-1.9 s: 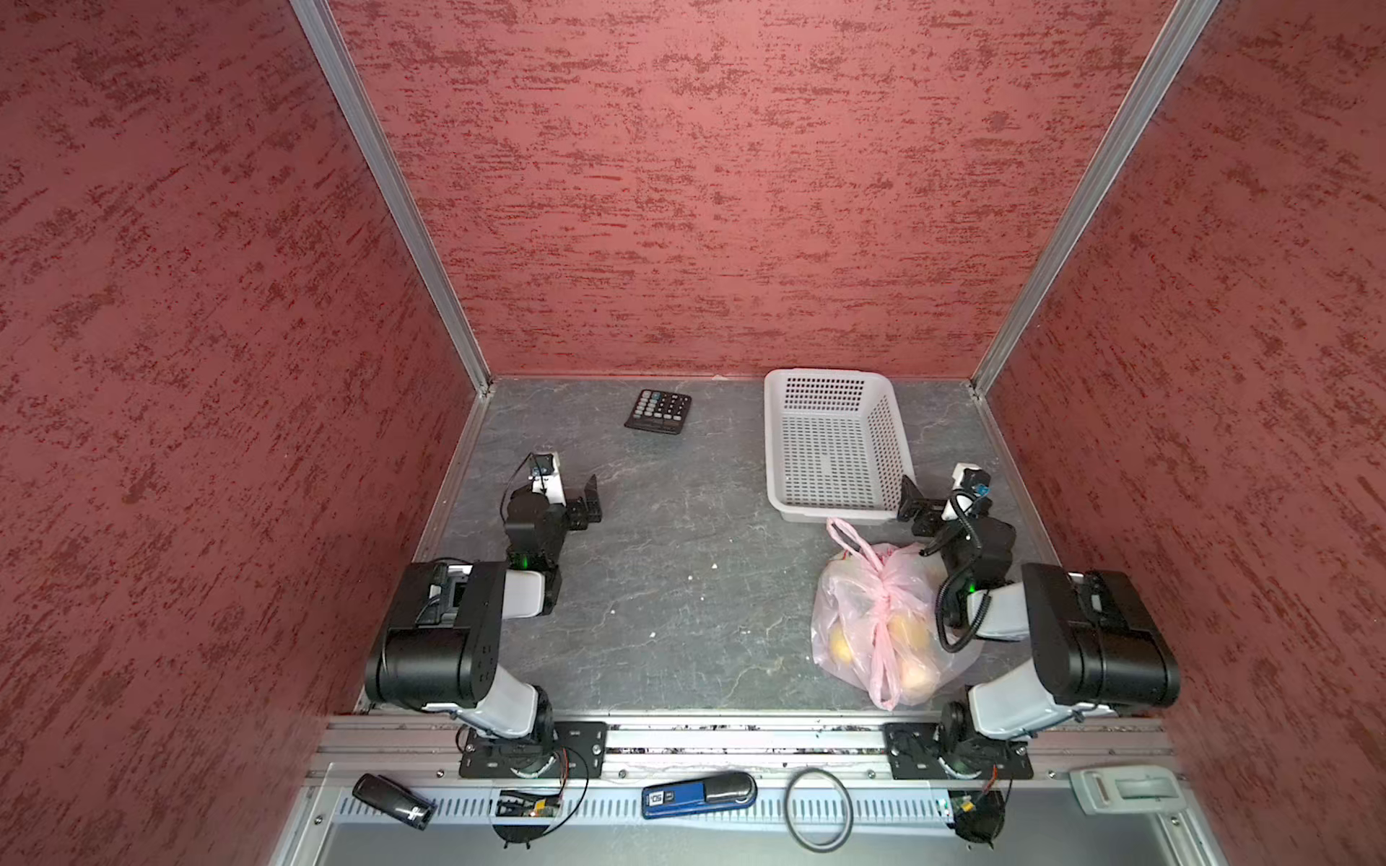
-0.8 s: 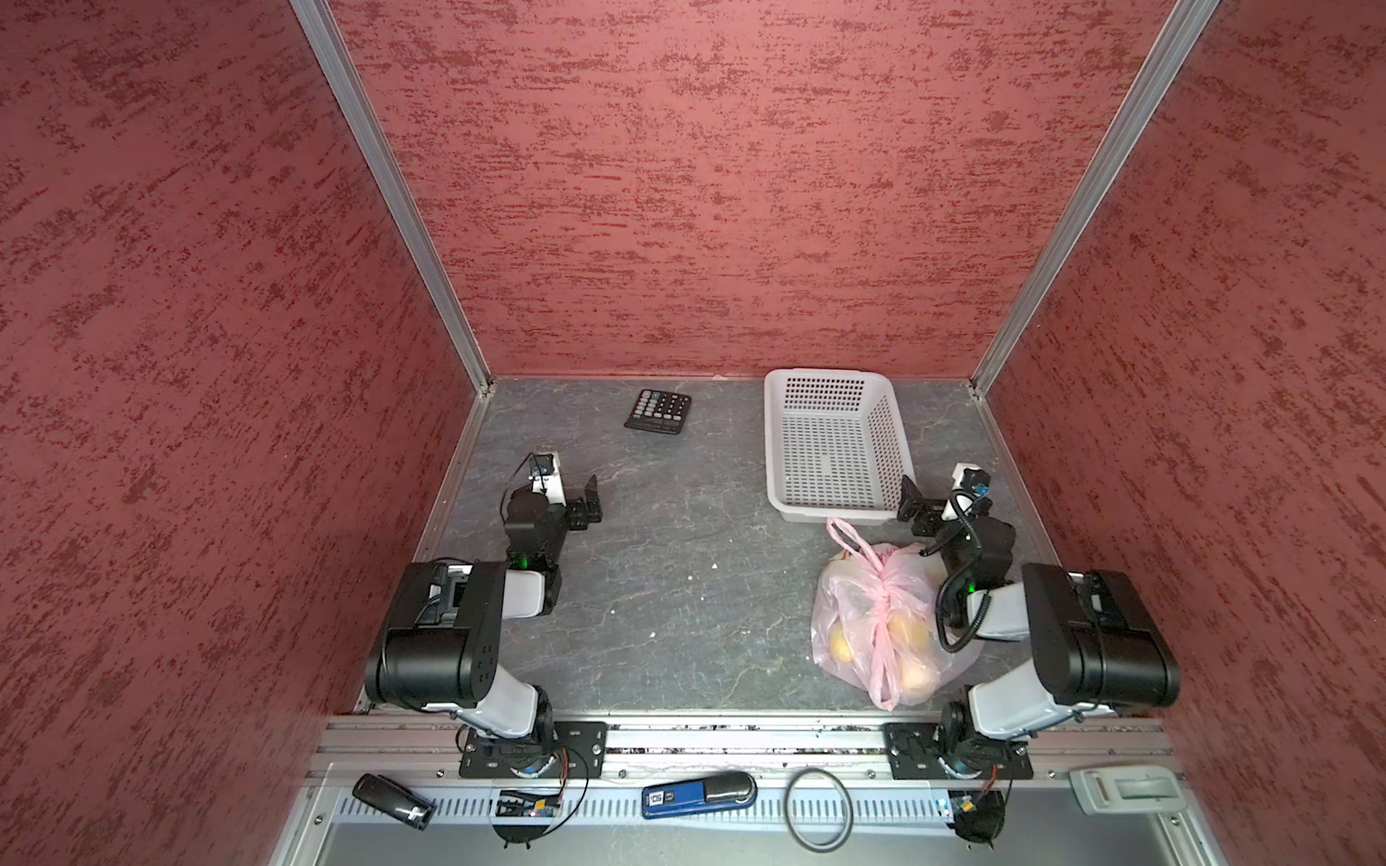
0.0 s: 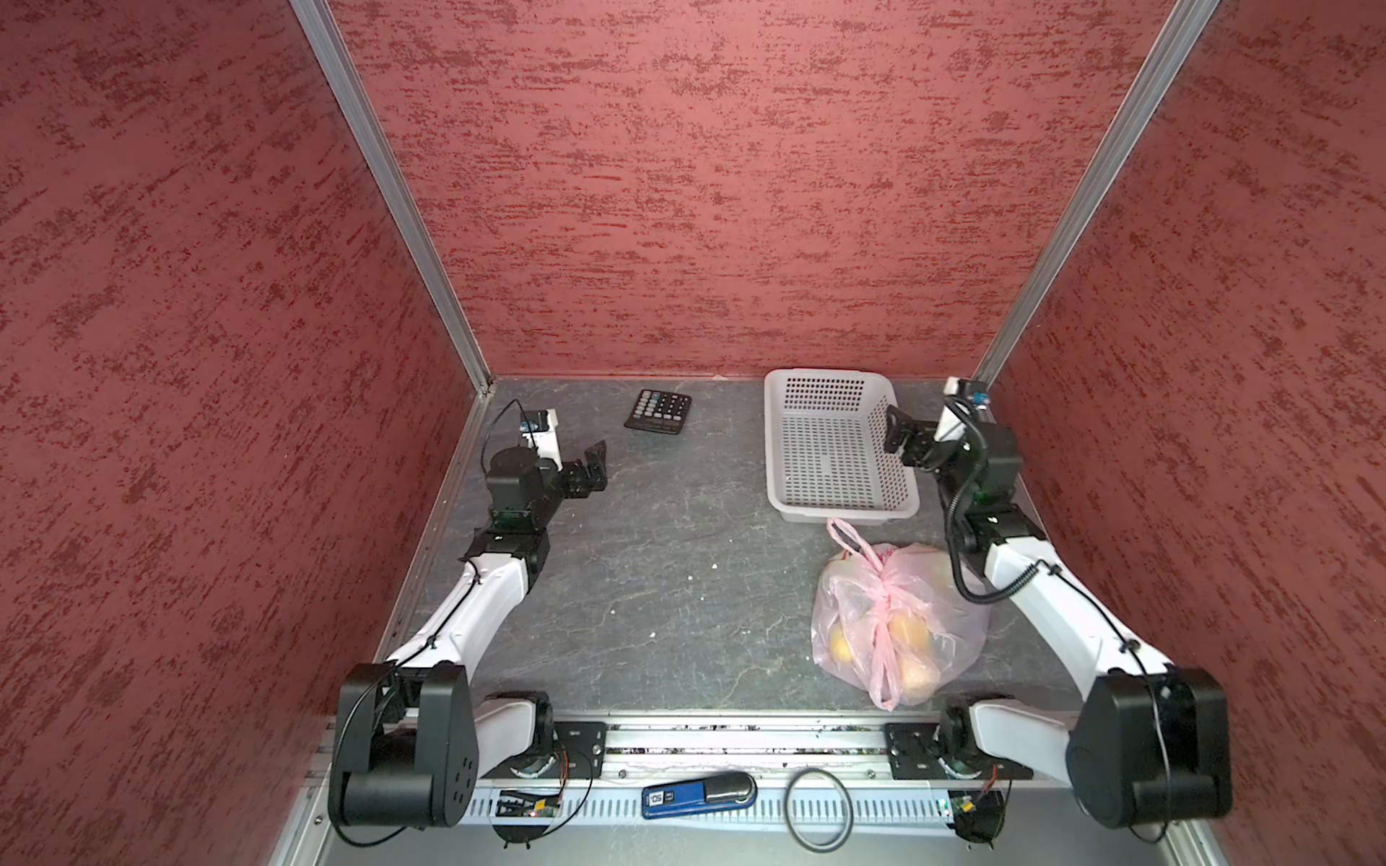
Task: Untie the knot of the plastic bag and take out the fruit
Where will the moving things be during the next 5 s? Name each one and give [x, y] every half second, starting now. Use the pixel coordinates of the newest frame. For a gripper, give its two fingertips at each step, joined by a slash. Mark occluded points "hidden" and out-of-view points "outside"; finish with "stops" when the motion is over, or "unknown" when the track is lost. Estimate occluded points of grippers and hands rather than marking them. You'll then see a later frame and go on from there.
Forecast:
white perforated basket: [838, 444] [838, 444] [838, 444] [888, 436] [940, 433] stops
pink plastic bag: [894, 621] [894, 621] [894, 621] [894, 621] [894, 621] [894, 621] [894, 621] [894, 621] [880, 613] [830, 591] [779, 569]
beige fruit: [916, 673] [916, 673] [916, 673] [916, 673] [916, 673] [916, 673] [916, 673] [916, 673] [899, 662] [846, 635] [794, 609]
yellow fruit: [909, 632] [909, 632] [909, 632] [909, 632] [909, 632] [909, 632] [909, 632] [909, 632] [893, 623] [841, 597] [789, 572]
robot's left gripper: [553, 447]/[604, 445] [625, 475]/[670, 469] [632, 470]/[676, 462] [637, 471]/[679, 463] [639, 464]/[682, 456] [638, 453]/[682, 444] [642, 457]/[686, 448] [649, 468]/[693, 460] [640, 482]/[685, 474] [632, 494]/[678, 485] [632, 505]/[679, 497]
robot's right gripper: [889, 409]/[943, 413] [758, 438]/[803, 434] [758, 443]/[783, 440] [811, 446]/[817, 445] [866, 436]/[873, 435] [844, 437]/[873, 433] [840, 496]/[881, 494] [859, 585]/[904, 584] [865, 586]/[866, 586] [780, 545]/[781, 545] [724, 522]/[735, 519]

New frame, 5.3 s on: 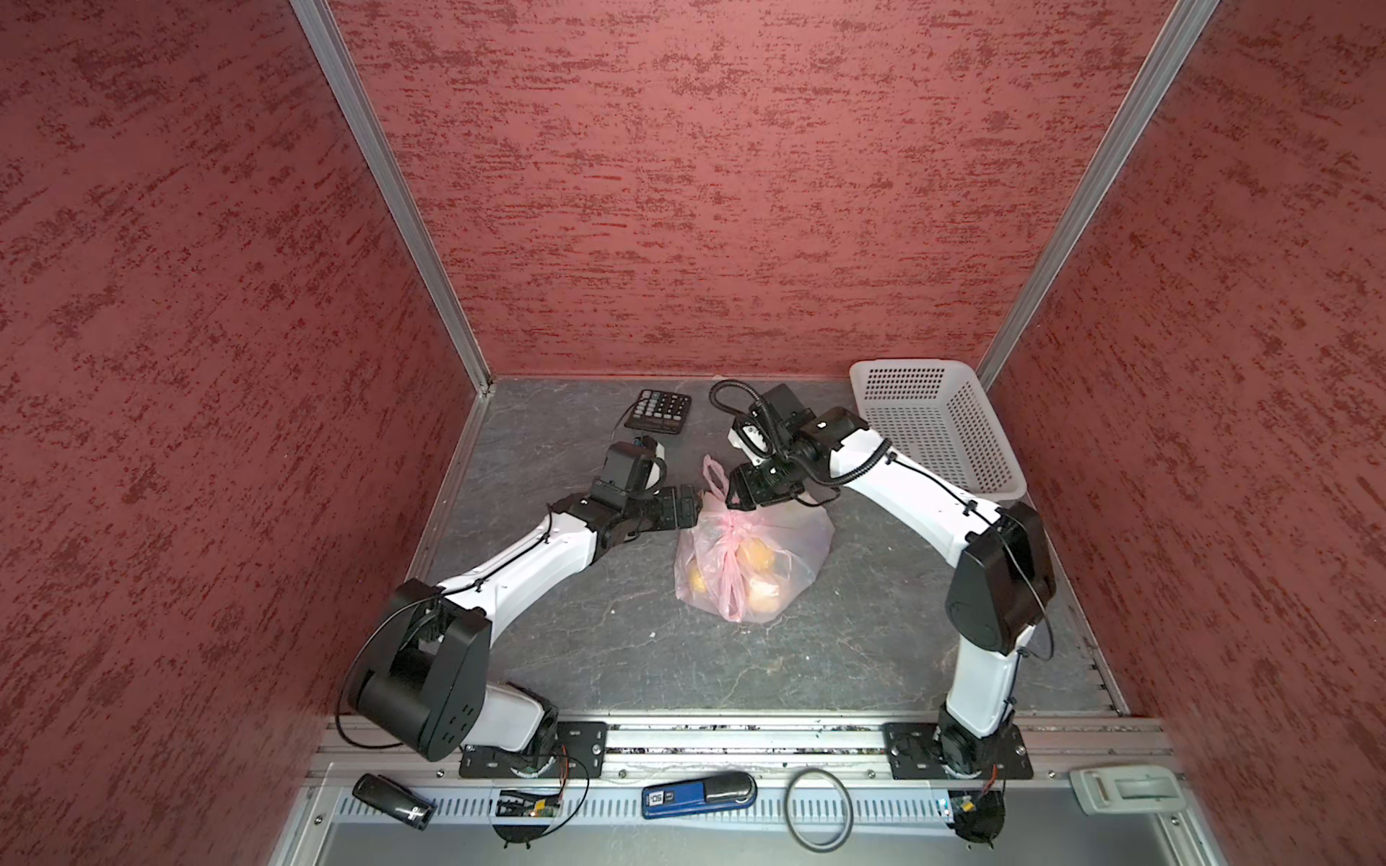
pink plastic bag: [749, 556] [749, 556] [754, 556] [748, 549] [742, 536] [740, 534] [736, 530] [727, 530] [726, 524] [728, 515] [715, 511]
beige fruit: [762, 593] [762, 593] [765, 595] [760, 591] [750, 584] [742, 580] [736, 578] [726, 574] [720, 573] stops
yellow fruit: [758, 556] [758, 556] [762, 559] [758, 555] [749, 547] [737, 545] [732, 543] [725, 540] [720, 537] stops
robot's left gripper: [657, 508]/[701, 504] [684, 515]/[720, 514] [713, 510]/[714, 510] [712, 498]/[713, 498] [677, 492]/[678, 492] [641, 503]/[642, 503] [638, 504]/[639, 504] [649, 482]/[649, 482] [647, 482]/[648, 482] [630, 483]/[631, 483] [623, 463]/[674, 463]
robot's right gripper: [729, 504]/[753, 497] [745, 506]/[773, 498] [748, 511]/[777, 503] [760, 504]/[762, 503] [793, 486]/[794, 485] [843, 487]/[844, 488] [821, 468]/[846, 469] [771, 487]/[806, 468] [784, 453]/[785, 452] [836, 457]/[836, 457] [830, 461]/[831, 461]

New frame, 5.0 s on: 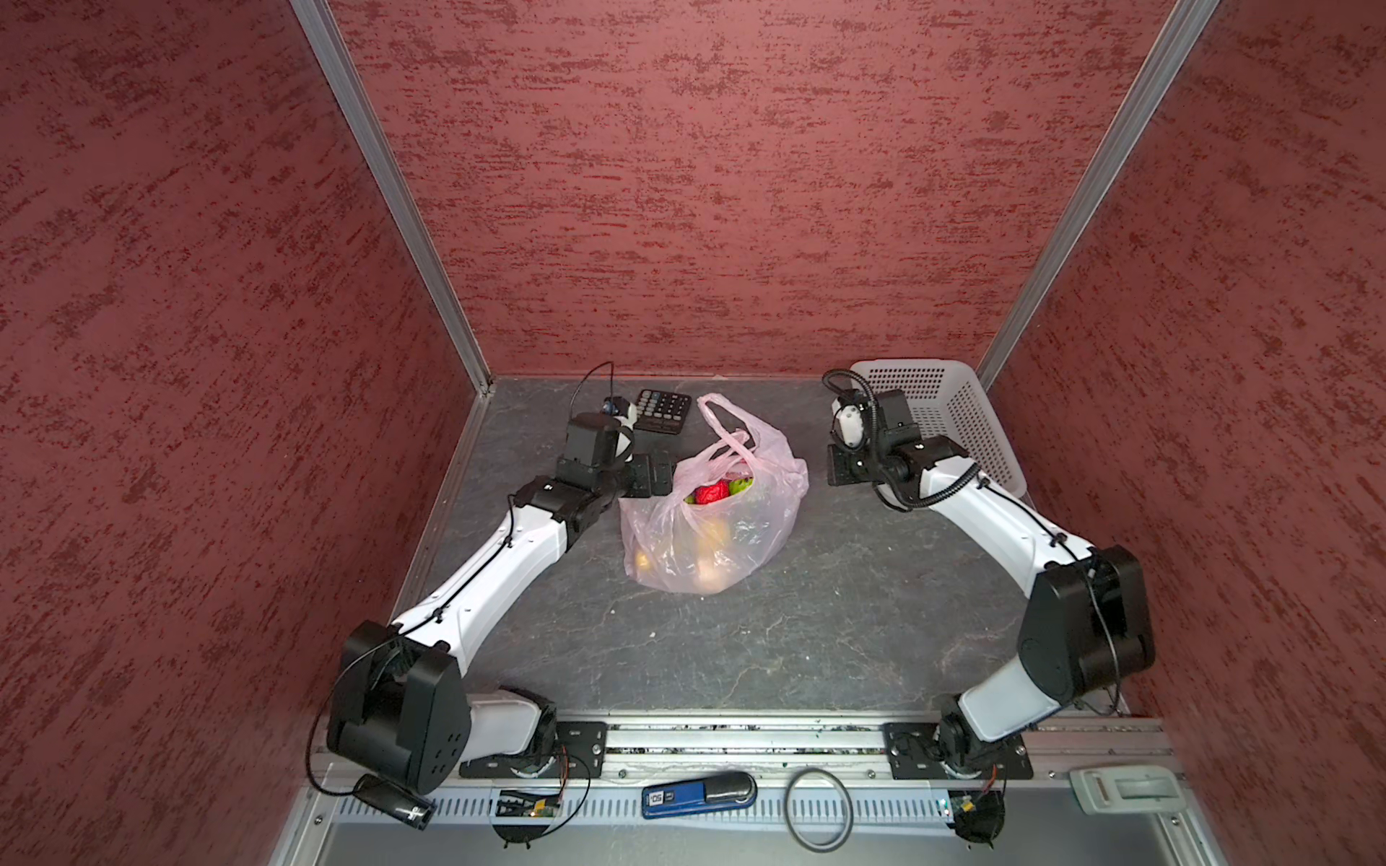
pink plastic bag: [715, 511] [715, 511] [717, 515] [713, 523] [709, 531] [702, 547] [706, 552] [716, 553] [735, 567] [751, 578] [757, 578]
beige fruit: [710, 572] [710, 572] [710, 572] [710, 576] [710, 579] [713, 591] [714, 594] [715, 596] [726, 601] [735, 605] [736, 608]
yellow fruit: [713, 533] [713, 533] [715, 535] [712, 541] [709, 547] [704, 559] [706, 563] [710, 567] [721, 574] [731, 582] [734, 587]
red fruit: [710, 496] [710, 496] [713, 496] hidden hidden [698, 533] [700, 535] hidden hidden [738, 543] [738, 539]
robot's left gripper: [624, 462]/[674, 463] [681, 454]/[723, 471] [696, 459]/[697, 459] [679, 451]/[680, 451] [658, 458]/[659, 458] [650, 508]/[651, 508] [655, 505]/[656, 506] [662, 507]/[663, 507] [682, 564]/[683, 564] [684, 586]/[685, 587] [685, 579]/[686, 580]
robot's right gripper: [830, 461]/[831, 461] [820, 458]/[838, 456] [784, 450]/[819, 443] [767, 451]/[768, 451] [798, 478]/[798, 478] [769, 490]/[802, 481] [710, 469]/[731, 455] [826, 487]/[827, 487] [852, 593]/[853, 593] [816, 582]/[845, 584] [813, 549]/[853, 539]

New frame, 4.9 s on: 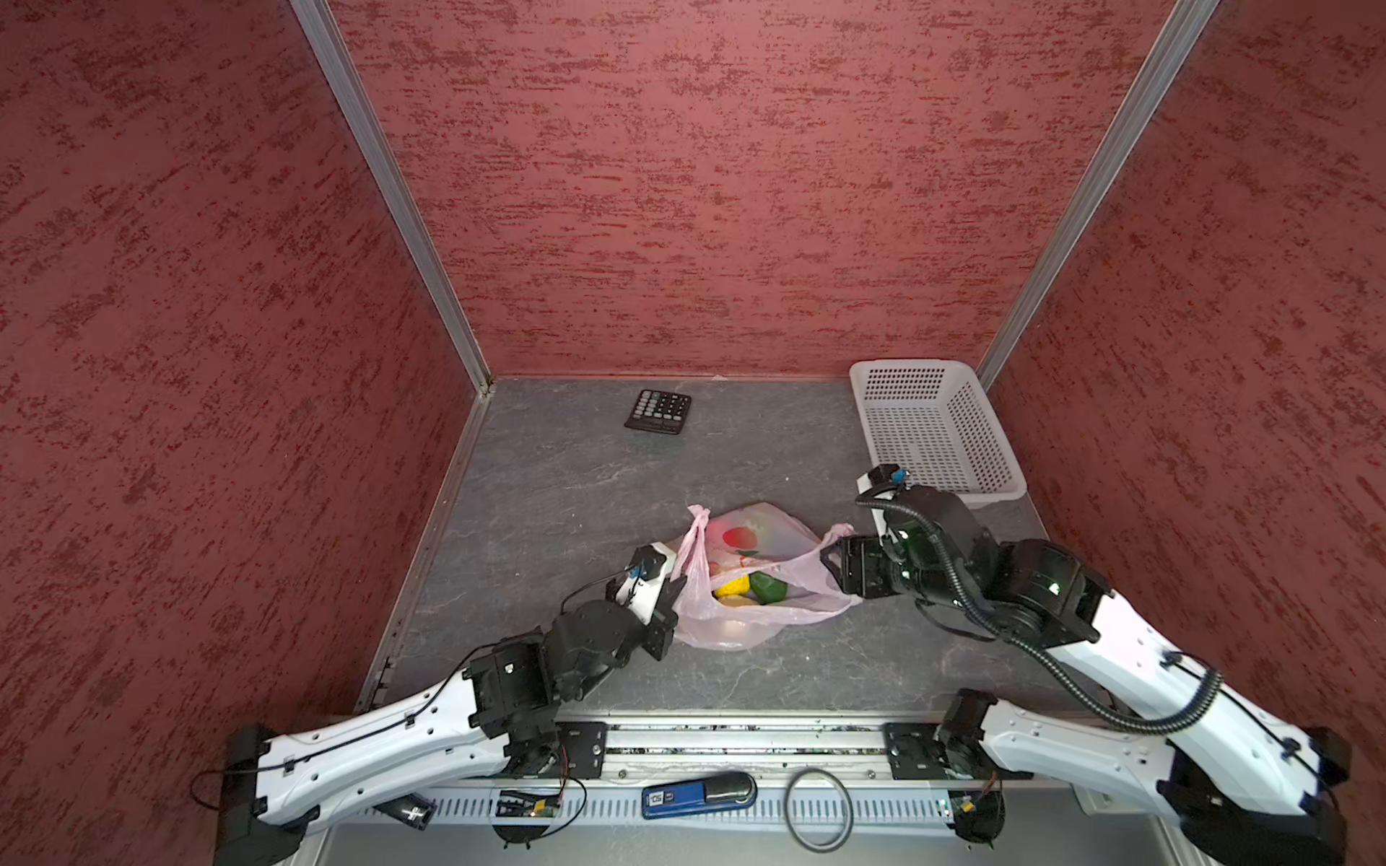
pink plastic bag: [756, 578] [760, 578] [755, 580] [759, 580] [776, 572] [786, 563] [784, 558] [777, 554] [774, 555] stops
yellow fruit: [734, 587] [734, 587] [733, 588] [733, 584] [750, 577] [764, 573] [761, 567] stops
red fruit: [738, 539] [738, 539] [738, 539] hidden [751, 541] [773, 530] stops
dark green avocado: [767, 587] [767, 587] [766, 588] [765, 584] [781, 581] [795, 583] [795, 578] [790, 575] [787, 575] [788, 578] hidden
robot's left gripper: [686, 580]/[686, 580] [684, 578]/[684, 578] [682, 577]/[683, 577] [684, 578]/[685, 579] [693, 557]/[705, 567] [679, 530]/[733, 560] [714, 537]/[760, 558] [672, 529]/[672, 529] [691, 542]/[692, 542] stops
robot's right gripper: [821, 557]/[859, 551] [749, 525]/[797, 486] [735, 579]/[768, 531] [752, 535]/[752, 534] [821, 497]/[822, 497] [847, 483]/[847, 483] [843, 484]/[844, 483] [839, 483]/[840, 483] [801, 481]/[845, 469] [753, 515]/[798, 496] [752, 590]/[793, 573]

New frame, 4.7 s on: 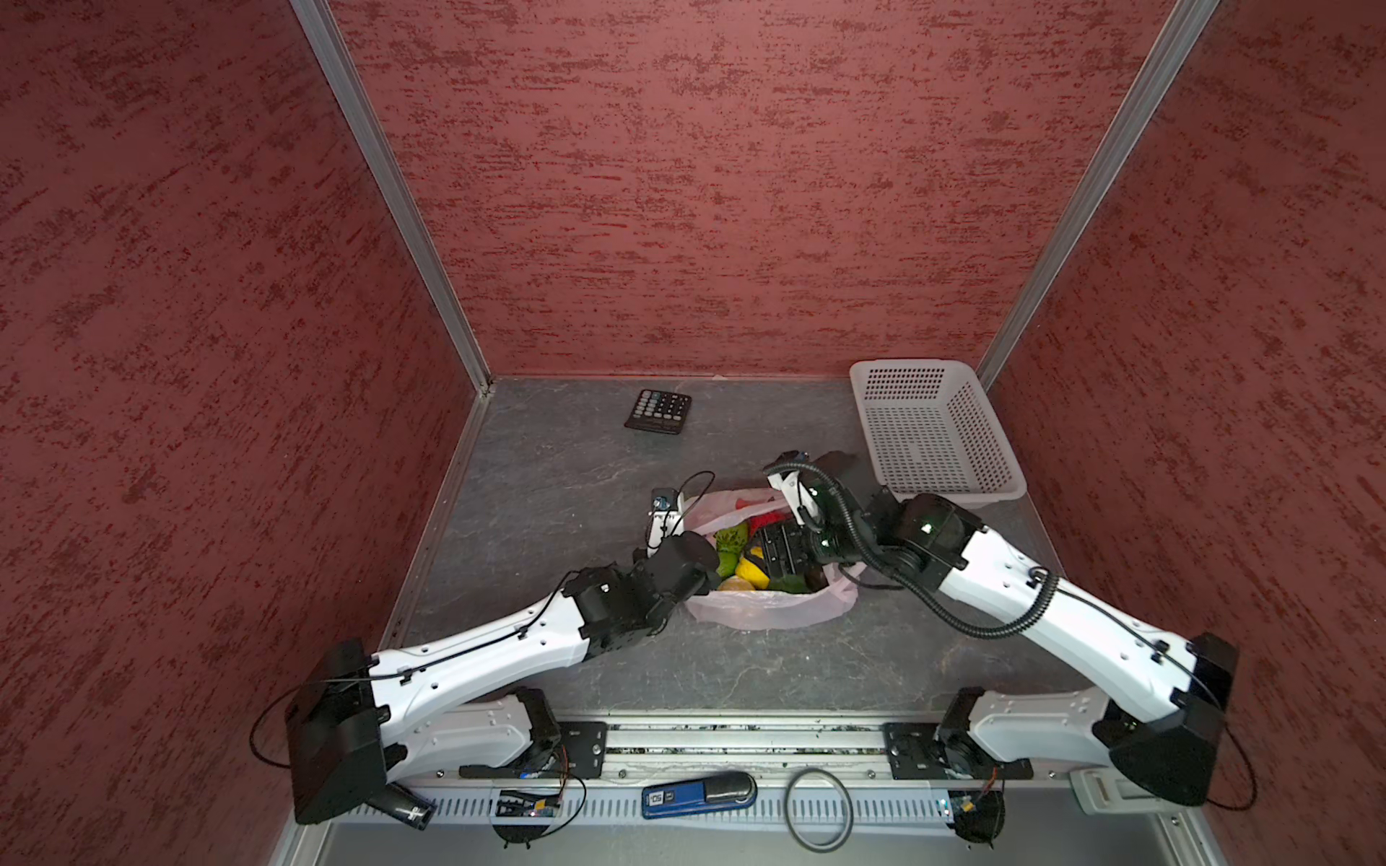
beige fruit: [738, 591] [738, 591] [740, 594] [743, 598] [742, 602] [741, 605] [741, 607] [743, 599] [745, 591] [749, 581] [760, 566]
robot's left gripper: [689, 544]/[690, 544] [685, 547]/[686, 546] [689, 545]/[690, 545] [692, 571]/[693, 571] [695, 577]/[696, 577] [695, 585]/[696, 585] stops
robot's right gripper: [745, 550]/[788, 536] [761, 617]/[803, 597] [747, 616]/[794, 594] [768, 549]/[820, 548] [747, 569]/[797, 560] [754, 644]/[805, 628] [741, 628]/[792, 616] [718, 612]/[768, 600] [725, 594]/[755, 588] [726, 581]/[755, 575] [743, 579]/[773, 574]

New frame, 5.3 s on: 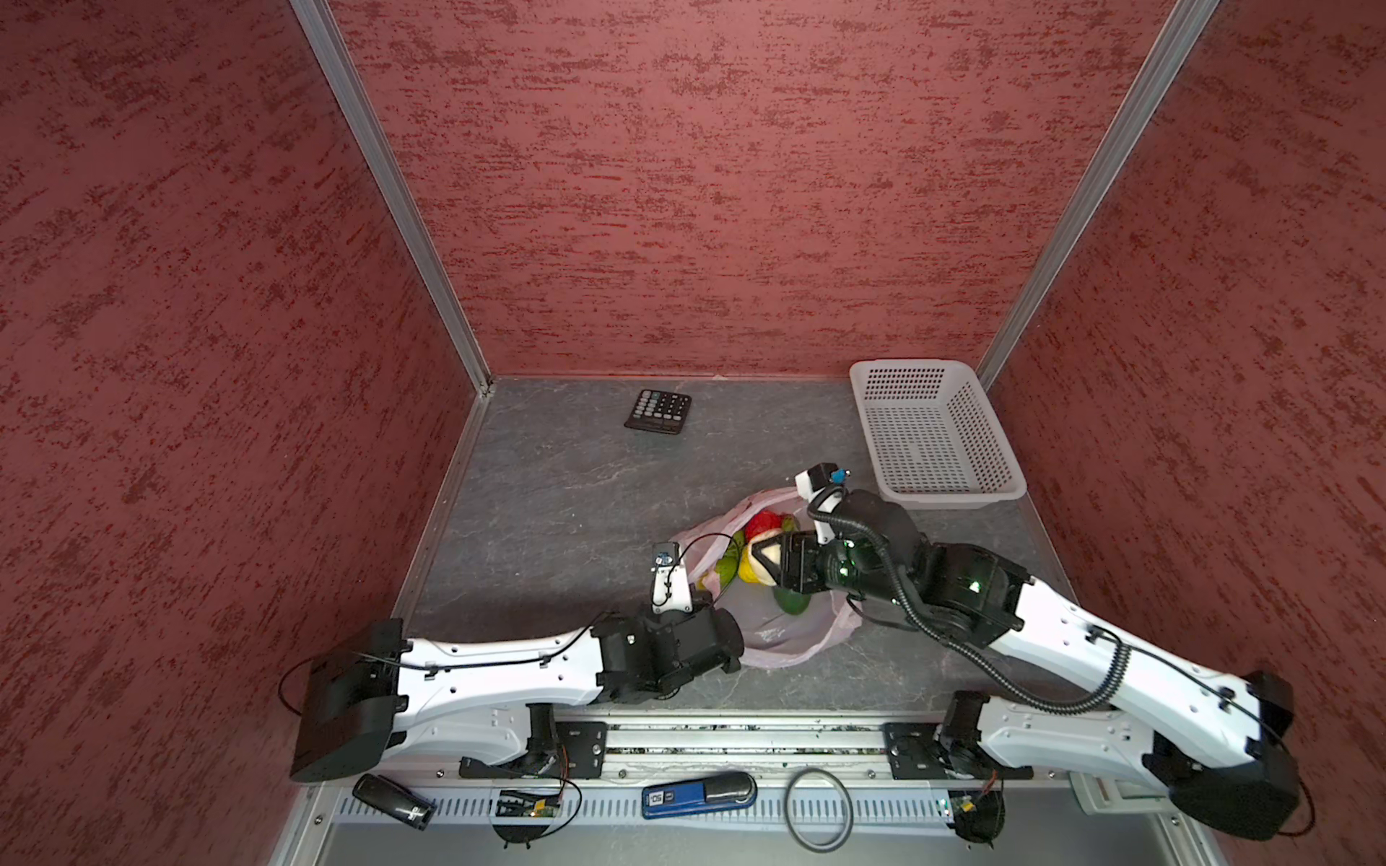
beige fruit: [767, 556] [849, 444] [912, 446] [906, 454] [901, 461] stops
robot's left gripper: [692, 589]/[693, 589] [696, 589]/[697, 589] [697, 584]/[698, 584] [697, 583]/[698, 583] [702, 588]/[703, 588] [707, 589]/[708, 589] [702, 588]/[703, 588] [698, 586]/[699, 586] [698, 586]/[699, 586] [710, 607]/[711, 607] [717, 620]/[718, 620]
robot's right gripper: [755, 549]/[785, 545] [843, 430]/[873, 438] [901, 422]/[928, 436] [893, 428]/[922, 441] [893, 419]/[934, 437] [817, 427]/[864, 436] [729, 498]/[777, 499] [740, 576]/[792, 567] [763, 612]/[810, 602] [759, 624]/[813, 617] [768, 588]/[822, 598]

